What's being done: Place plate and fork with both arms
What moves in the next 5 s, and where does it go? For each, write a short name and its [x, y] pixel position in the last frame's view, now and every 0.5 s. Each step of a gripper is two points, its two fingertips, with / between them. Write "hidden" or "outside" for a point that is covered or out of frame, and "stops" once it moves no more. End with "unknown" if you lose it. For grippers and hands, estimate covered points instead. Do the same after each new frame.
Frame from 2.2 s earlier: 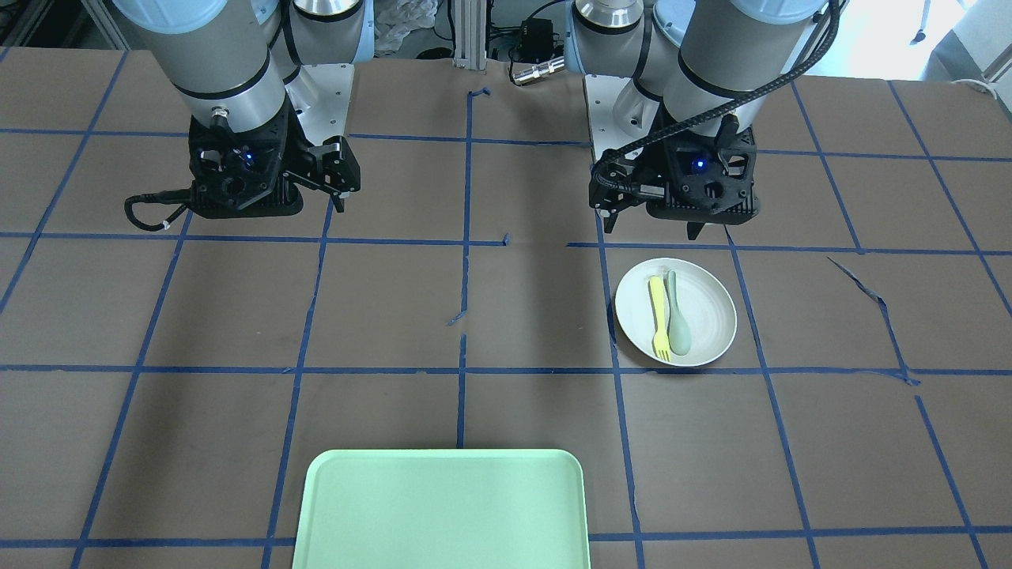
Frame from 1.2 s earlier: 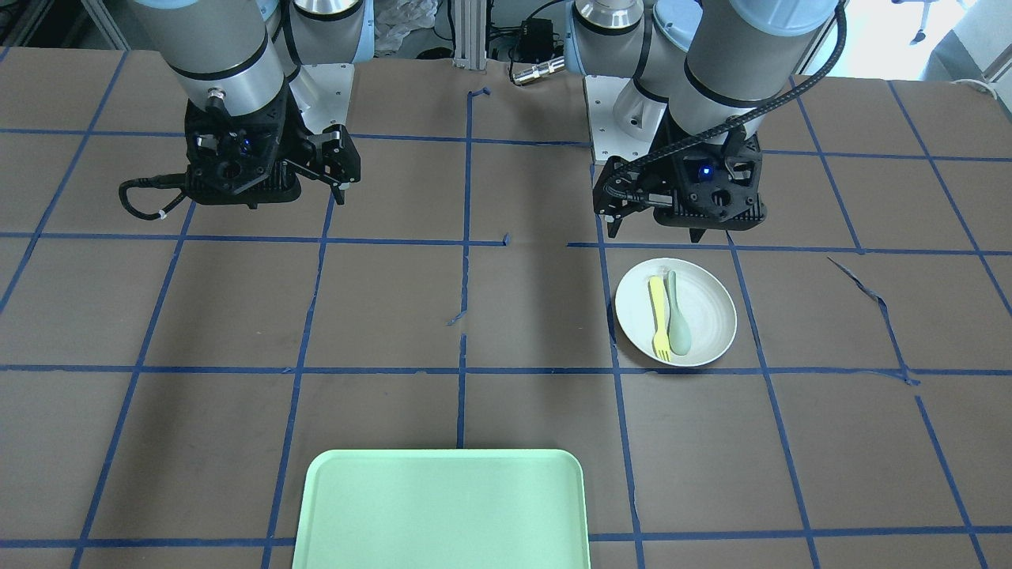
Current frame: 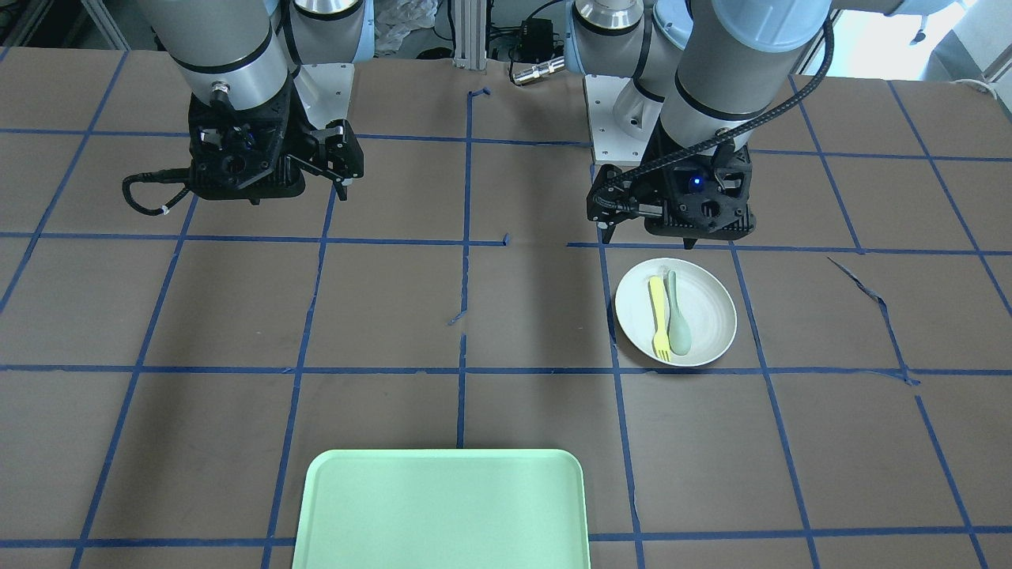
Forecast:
robot's left gripper: [682, 244]/[607, 239] [681, 246]/[606, 241] [692, 242]/[618, 239] [784, 255]/[714, 261] [829, 266]/[773, 277] [793, 277]/[743, 287] [775, 294]/[730, 301] [761, 301]/[718, 305] [748, 301]/[712, 302] [730, 305]/[710, 305] [730, 312]/[727, 312]
robot's right gripper: [341, 194]/[262, 198] [345, 193]/[265, 198] [348, 199]/[269, 204] [348, 205]/[270, 210] stops

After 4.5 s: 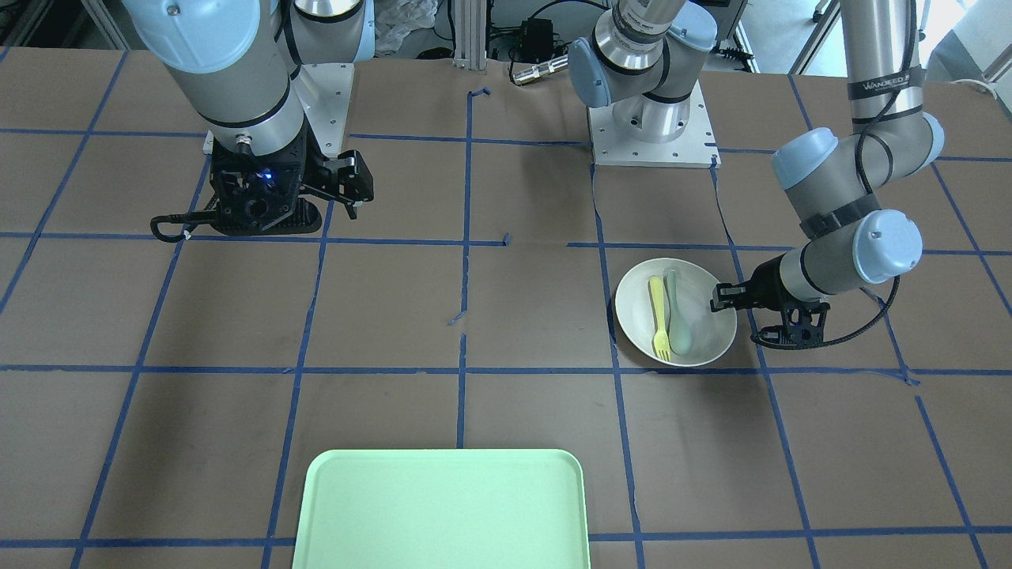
white round plate: [675, 313] [682, 321] [683, 330] [673, 341] [624, 381] [564, 440] [515, 502] [472, 529] [445, 544] [447, 536] [448, 535]
yellow plastic fork: [659, 318] [665, 327] [665, 338] [654, 351] [604, 390] [544, 450] [494, 513] [452, 538] [426, 552] [429, 544] [431, 542]
pale green spoon: [677, 315] [684, 322] [684, 331] [673, 342] [624, 380] [565, 437] [517, 497] [474, 524] [448, 538] [450, 531] [452, 530]
robot's left gripper: [730, 305]/[710, 305] [730, 312]/[727, 312] [739, 314]/[736, 314] [729, 322]/[726, 322] [688, 356]/[685, 357] [624, 414]/[622, 415] [580, 490]/[577, 490] [540, 531]/[537, 531] [511, 528]/[509, 528] [518, 526]/[515, 526] [538, 528]/[507, 526]

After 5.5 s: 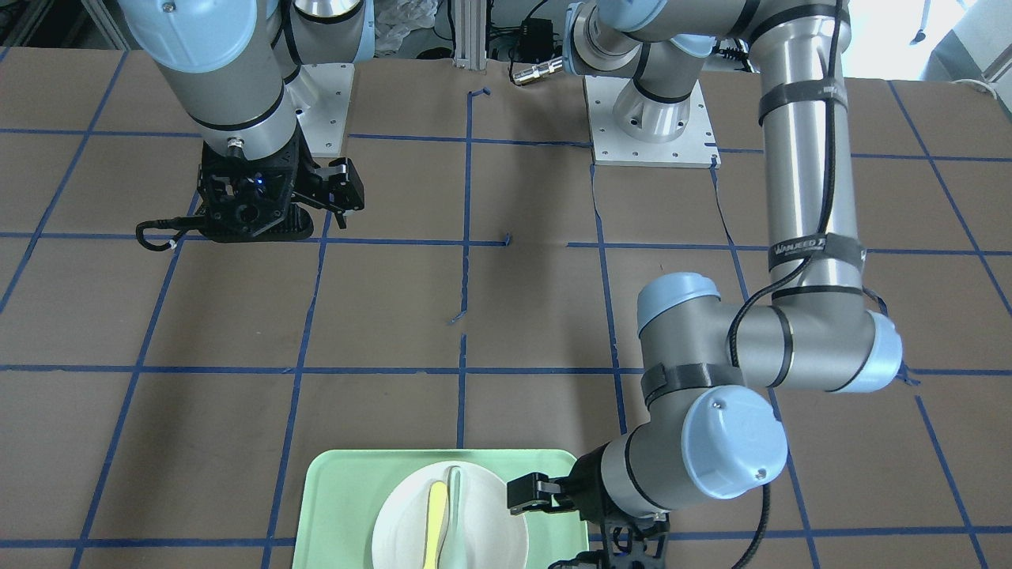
robot's left gripper: [603, 496]/[539, 493] [733, 422]/[664, 418] [791, 369]/[722, 366] [776, 355]/[710, 352] [766, 343]/[701, 340] stops
robot's right gripper: [346, 243]/[269, 247] [370, 337]/[297, 338] [406, 412]/[335, 411] [426, 466]/[366, 463] [430, 509]/[390, 504] [437, 525]/[398, 516] [441, 528]/[409, 520] [452, 524]/[418, 517] [445, 524]/[410, 517] stops

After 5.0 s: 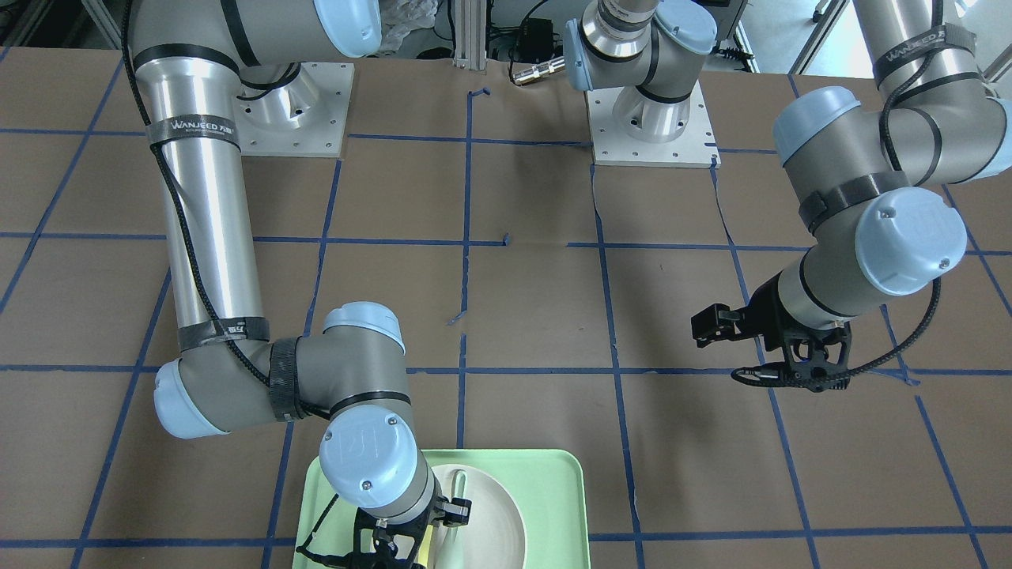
yellow plastic fork: [425, 547] [402, 548] [379, 550] [356, 552] [350, 550] [344, 549] stops
robot's left gripper: [763, 343]/[700, 341] [761, 342]/[699, 340] [762, 341]/[700, 339] [762, 341]/[700, 339] [754, 333]/[692, 331] [754, 332]/[693, 330] [758, 332]/[697, 330] [780, 316]/[714, 315] [812, 284]/[740, 287] [788, 273]/[718, 278] [734, 270]/[662, 270]
robot's right gripper: [441, 518]/[417, 513] [436, 515]/[422, 513] [436, 511]/[421, 509] [375, 491]/[359, 491] [346, 485]/[330, 487] [347, 511]/[332, 513] [357, 518]/[319, 523] [342, 438]/[269, 446] [289, 315]/[205, 319] [297, 251]/[212, 252] [317, 252]/[237, 253]

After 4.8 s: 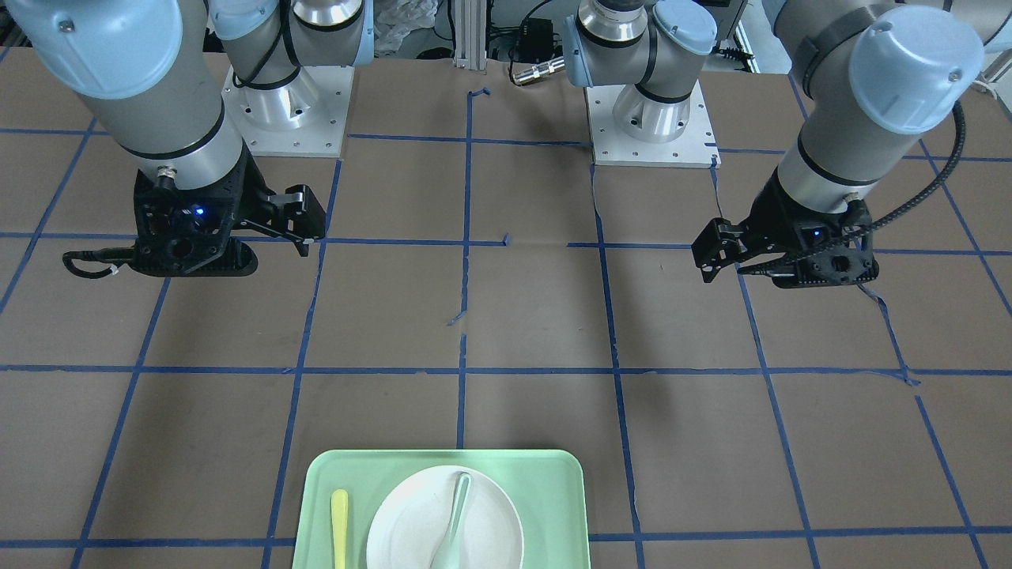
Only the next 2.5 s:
robot's left gripper: [760, 271]/[690, 274] [709, 264]/[638, 260] [699, 260]/[628, 254] [702, 270]/[632, 267] [702, 276]/[631, 273] [701, 255]/[628, 253]
robot's right gripper: [310, 248]/[227, 249] [317, 258]/[237, 260] [312, 244]/[229, 245] [307, 228]/[223, 229] stops

